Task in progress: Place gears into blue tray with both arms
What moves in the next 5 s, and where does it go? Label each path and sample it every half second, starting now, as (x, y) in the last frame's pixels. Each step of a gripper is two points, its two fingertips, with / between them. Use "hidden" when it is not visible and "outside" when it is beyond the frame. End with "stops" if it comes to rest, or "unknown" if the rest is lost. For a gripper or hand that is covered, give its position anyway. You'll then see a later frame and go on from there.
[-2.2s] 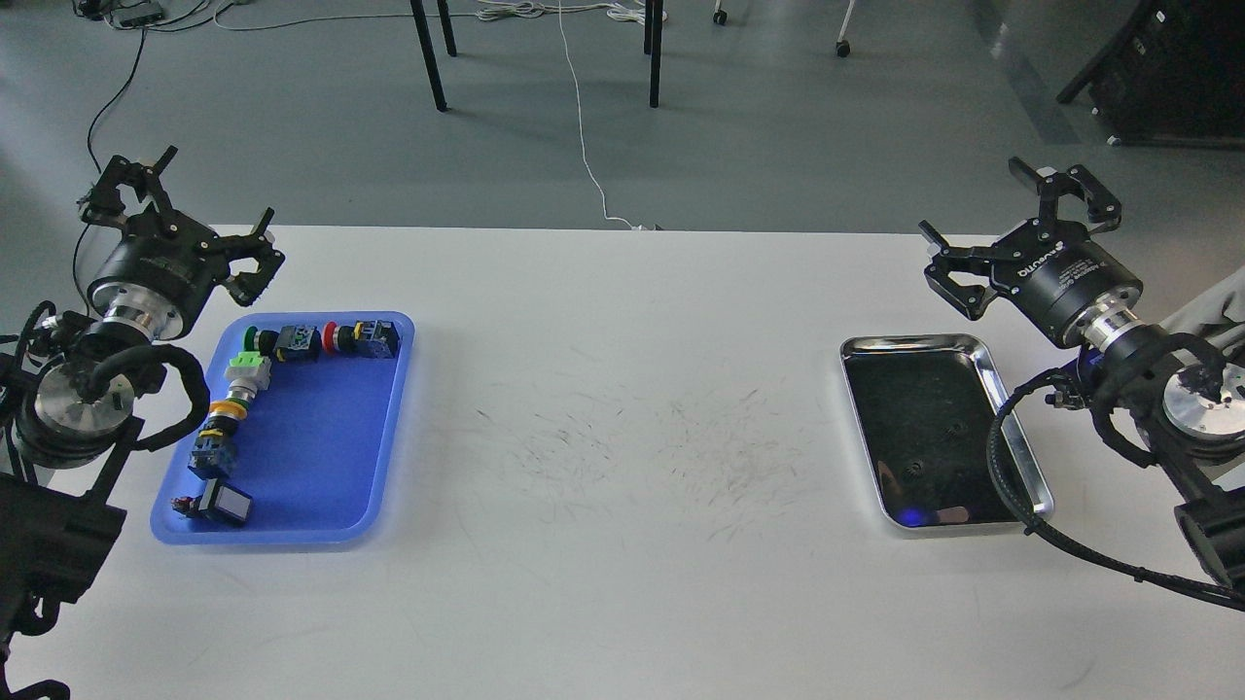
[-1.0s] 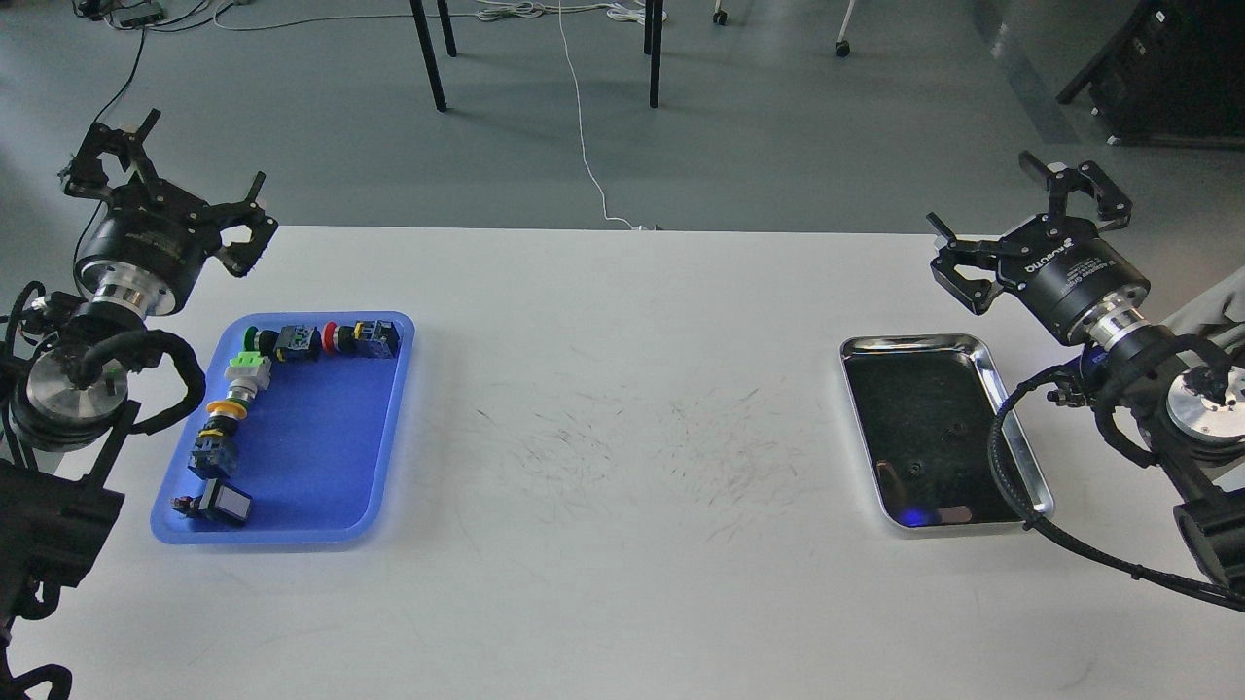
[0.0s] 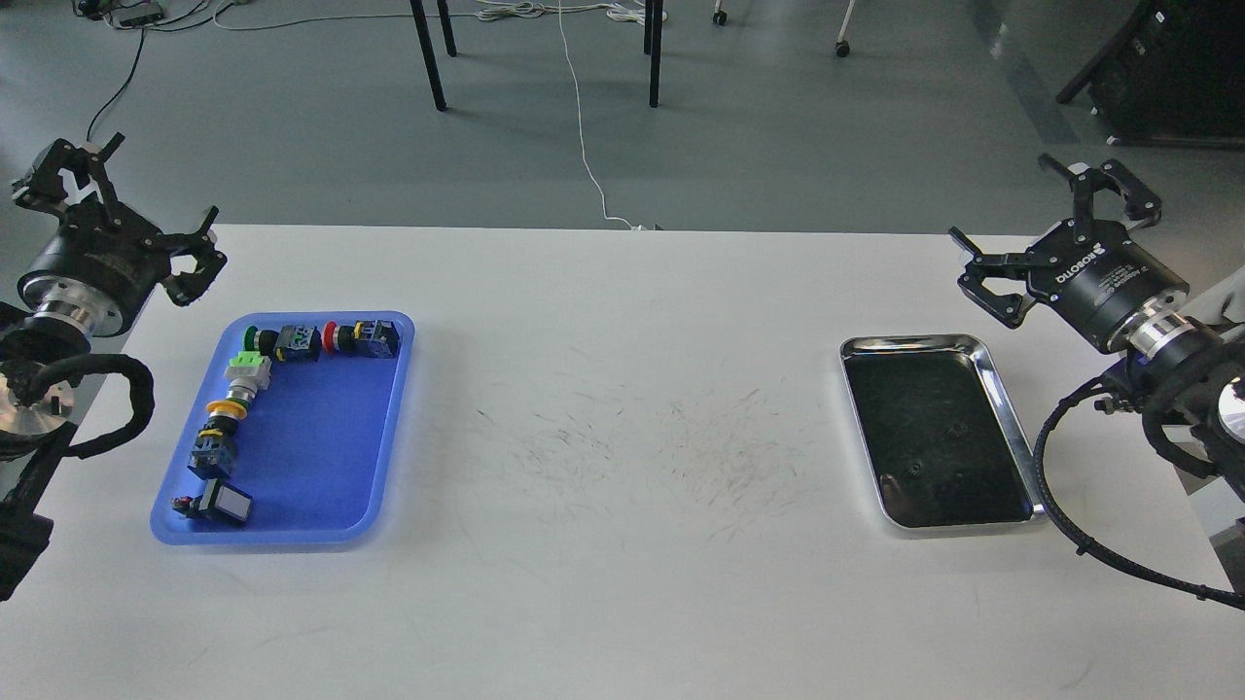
small black gear: (957, 426) (957, 426) (957, 426) (957, 426) (956, 426) (951, 425) (942, 412) (899, 343) (748, 307) (537, 389) (541, 427)
robot's right gripper: (1039, 160)/(957, 227) (982, 253)/(994, 336) (935, 376)/(1010, 401) (927, 411)/(999, 430) (929, 418)/(981, 433) (934, 427)/(972, 436) (944, 432)/(950, 433) (917, 345)/(923, 346) (734, 303)/(740, 305) (539, 389)/(545, 390) (549, 423)/(555, 425)

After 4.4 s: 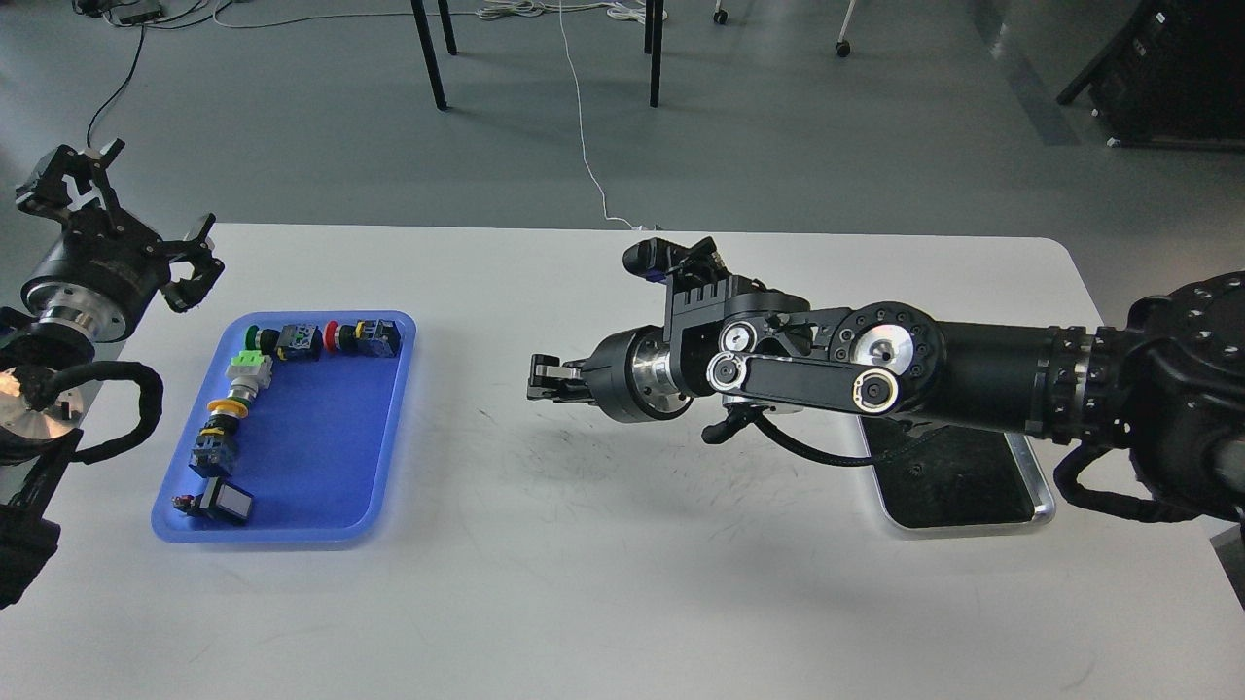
small black gear: (537, 385) (540, 422) (544, 460) (547, 478) (548, 487) stops
robot's left gripper: (114, 151)/(201, 216) (107, 152)/(195, 216) (102, 148)/(190, 214) (90, 140)/(179, 206) (55, 124)/(146, 195) (92, 33)/(171, 134) (368, 163)/(356, 238) (481, 368)/(412, 357) (542, 463)/(477, 422) (588, 505)/(527, 470) (580, 505)/(541, 486)
robot's right gripper: (545, 385)/(551, 386) (555, 418)/(560, 420) (537, 467)/(549, 471) (528, 468)/(575, 487) (487, 351)/(545, 396) (745, 117)/(720, 207) (1066, 184)/(983, 246) (1040, 205)/(961, 267) stops

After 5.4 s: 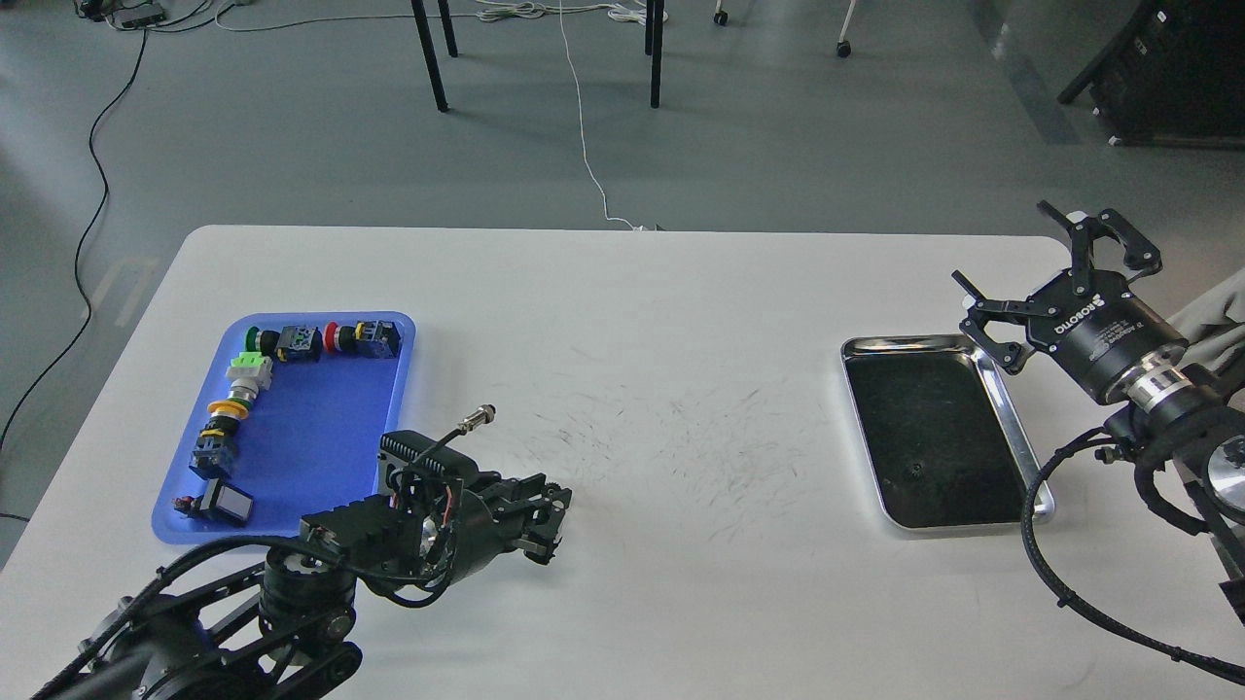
small black gear: (558, 492) (494, 468) (403, 434) (312, 401) (307, 423) stops
robot's left gripper: (559, 498)/(555, 496) (531, 446)/(528, 445) (360, 338)/(356, 337) (309, 396)/(303, 396) (333, 415)/(259, 416) (306, 221)/(247, 254) (267, 105)/(307, 187) (247, 71)/(318, 146) (260, 89)/(326, 164) stops
robot's right gripper: (1041, 206)/(962, 268) (1042, 203)/(963, 266) (1040, 198)/(960, 262) (1039, 199)/(959, 263) (1033, 204)/(955, 268) (1045, 177)/(962, 249) (974, 60)/(936, 166) (935, 352)/(1010, 375) (929, 481)/(1004, 479) (909, 481)/(981, 478) (891, 467)/(953, 465)

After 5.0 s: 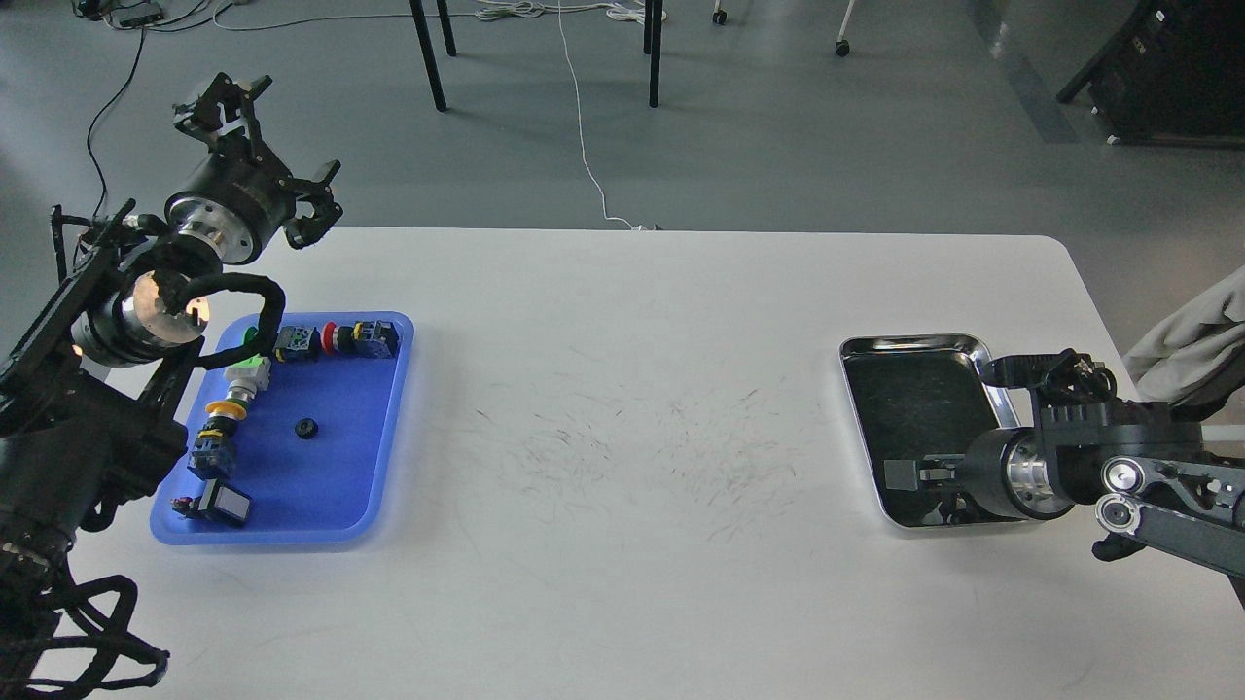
small black gear: hidden (906, 467) (903, 463) (903, 463) (903, 463) hidden (891, 465) (888, 451) (882, 421) (727, 326) (582, 380)
robot's left gripper: (262, 86)/(328, 161) (261, 86)/(327, 161) (257, 84)/(322, 160) (247, 81)/(313, 157) (249, 85)/(315, 161) (250, 83)/(316, 159) (250, 83)/(316, 159) (250, 85)/(315, 160) (247, 83)/(312, 159) (240, 74)/(307, 152) (234, 75)/(302, 152)
robot's right gripper: (892, 468)/(955, 466) (909, 461)/(917, 460) (888, 361)/(889, 361) (785, 350)/(855, 360) (893, 450)/(965, 447) (883, 456)/(942, 453) (881, 460)/(930, 457) (899, 460)/(907, 459) (886, 418)/(889, 418) (710, 286)/(713, 286) (567, 413)/(570, 412)

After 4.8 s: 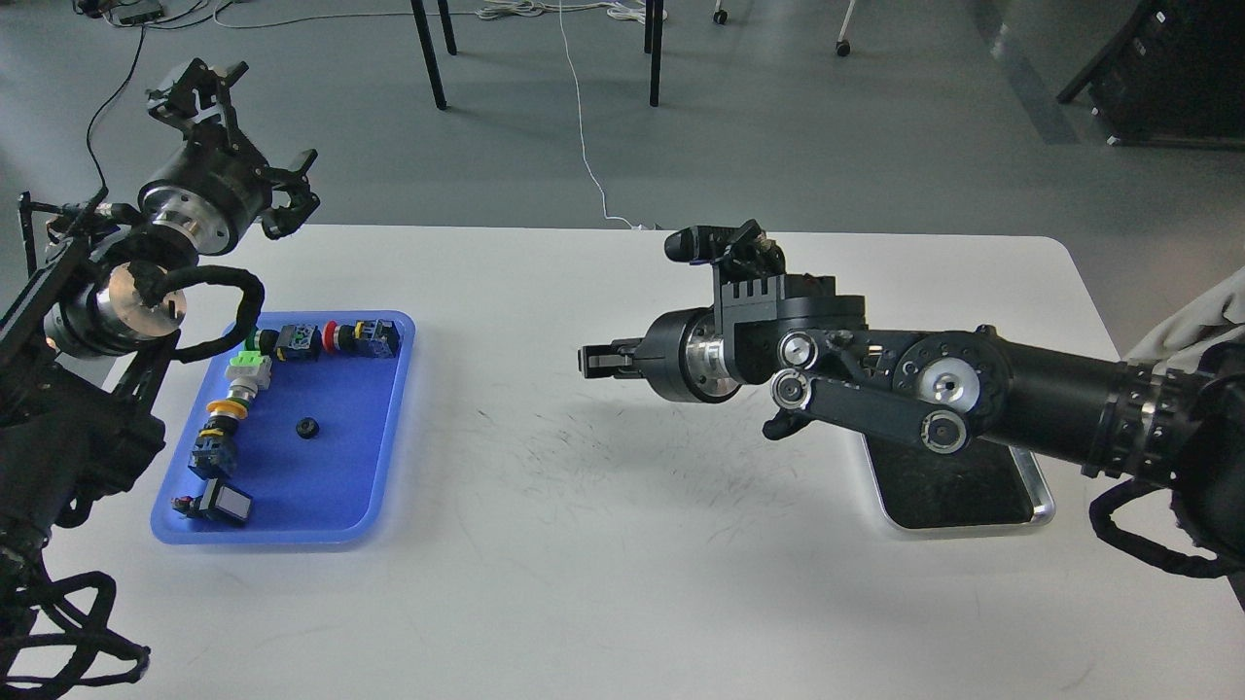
small black gear: (588, 360) (572, 413) (565, 451) (567, 465) (568, 467) (568, 467) (568, 467) (568, 467) (568, 467) (571, 468) (494, 422)
robot's left gripper: (237, 73)/(304, 150) (233, 79)/(300, 156) (215, 78)/(284, 154) (212, 99)/(279, 174) (219, 101)/(274, 181) (337, 81)/(372, 171) (535, 318)/(476, 338) (604, 437)/(542, 388) (606, 484)/(551, 444) (587, 466)/(579, 460) (521, 397)/(520, 396)
robot's right gripper: (582, 370)/(585, 370) (583, 405)/(586, 405) (564, 471)/(578, 474) (532, 434)/(595, 455) (528, 200)/(561, 271) (951, 89)/(876, 165) (1096, 217)/(1005, 260) (1091, 221)/(1001, 264) (1087, 217)/(998, 261) (1088, 216)/(999, 260) (1097, 210)/(1006, 254)

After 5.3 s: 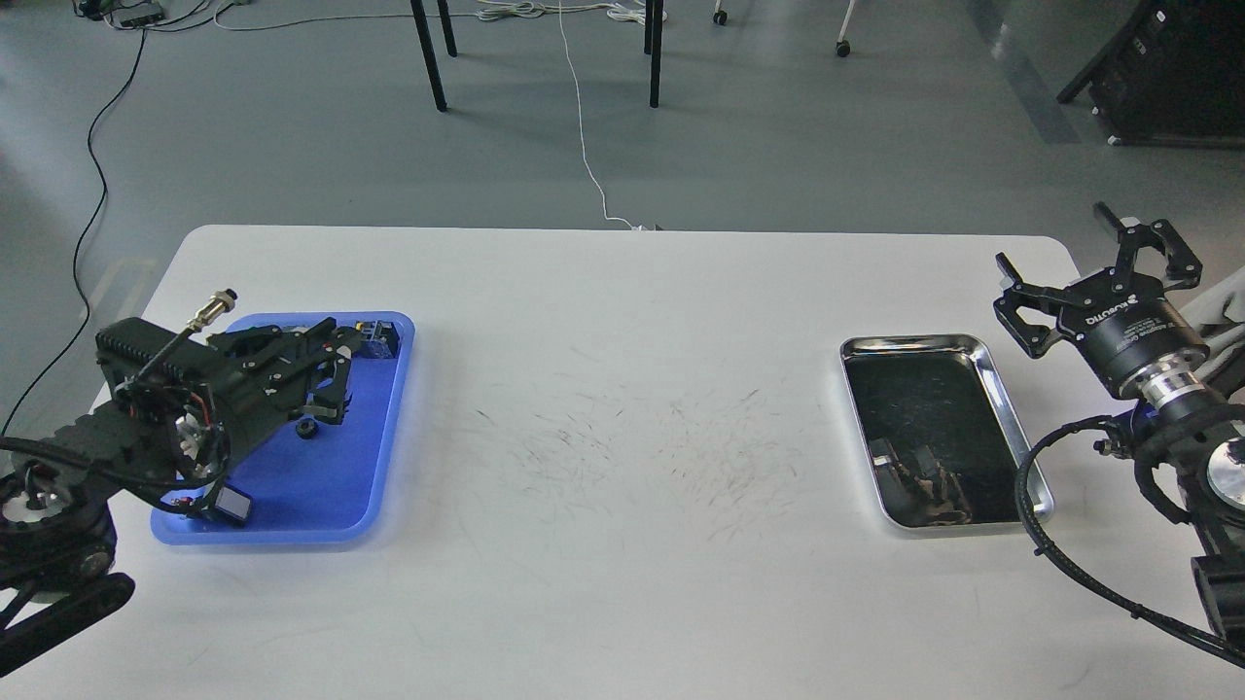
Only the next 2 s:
small black gear: (350, 336) (312, 421) (307, 465) stops
robot's left gripper: (348, 334)/(347, 334) (309, 434)/(307, 433) (318, 469)/(290, 465) (315, 448)/(239, 440) (278, 165)/(210, 194)
robot's right gripper: (1095, 207)/(1005, 252) (1099, 207)/(1009, 253) (1109, 205)/(1017, 251) (1108, 204)/(1017, 251) (1107, 173)/(1012, 223)

